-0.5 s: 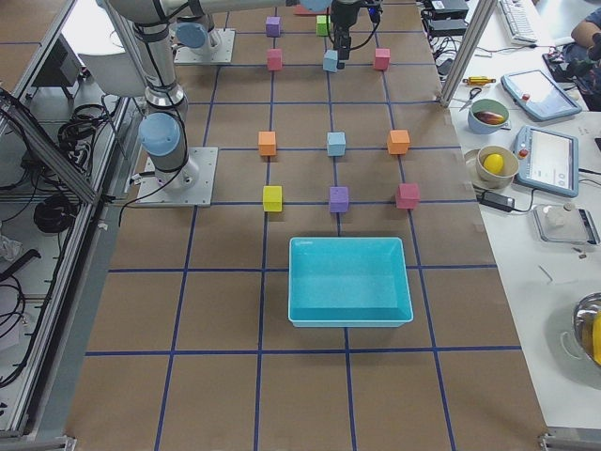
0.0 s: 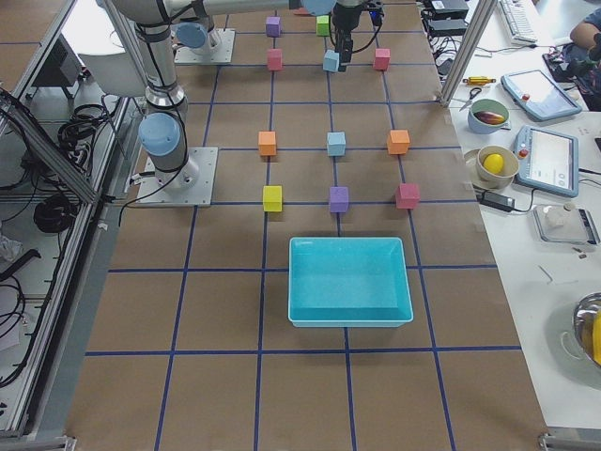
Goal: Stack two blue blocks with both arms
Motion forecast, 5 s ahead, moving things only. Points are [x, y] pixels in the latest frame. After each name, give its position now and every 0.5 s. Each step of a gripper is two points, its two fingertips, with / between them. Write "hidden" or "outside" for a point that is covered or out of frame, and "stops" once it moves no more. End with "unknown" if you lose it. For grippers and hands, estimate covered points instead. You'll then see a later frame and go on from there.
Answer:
light blue block: [336, 144] [336, 144] [337, 143] [343, 137] [349, 130] [355, 123] [365, 115] [375, 106] [384, 98] stops
left gripper: [343, 71]/[343, 64] [348, 92]/[348, 84] [352, 112]/[353, 104] [355, 117]/[355, 109] [357, 122]/[357, 115] [360, 126]/[359, 120] [370, 117]/[369, 111] [380, 108]/[379, 102] [389, 98]/[388, 92] [392, 89]/[391, 82] [395, 79]/[395, 72]
right gripper: outside outside outside outside outside [332, 59]/[332, 52] [332, 61]/[332, 54] [332, 62]/[332, 56] [332, 63]/[332, 57] [338, 57]/[338, 51] [344, 51]/[345, 45]

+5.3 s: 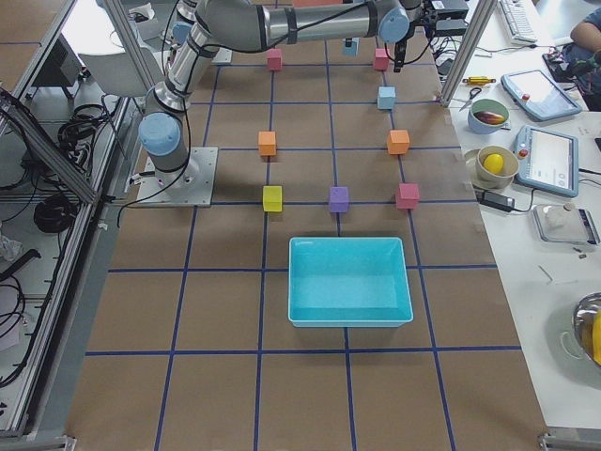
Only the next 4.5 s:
light blue block: [350, 45] [365, 54] [379, 64] [385, 74] [386, 81] stops
left gripper: [397, 72]/[397, 65] [368, 74]/[369, 67] [343, 78]/[344, 70] [335, 81]/[336, 73] stops
right gripper: [348, 47]/[349, 41] [364, 55]/[365, 49] [378, 65]/[379, 59] [385, 75]/[385, 70] [386, 82]/[386, 77] [389, 85]/[389, 79] [388, 89]/[388, 80] outside outside outside

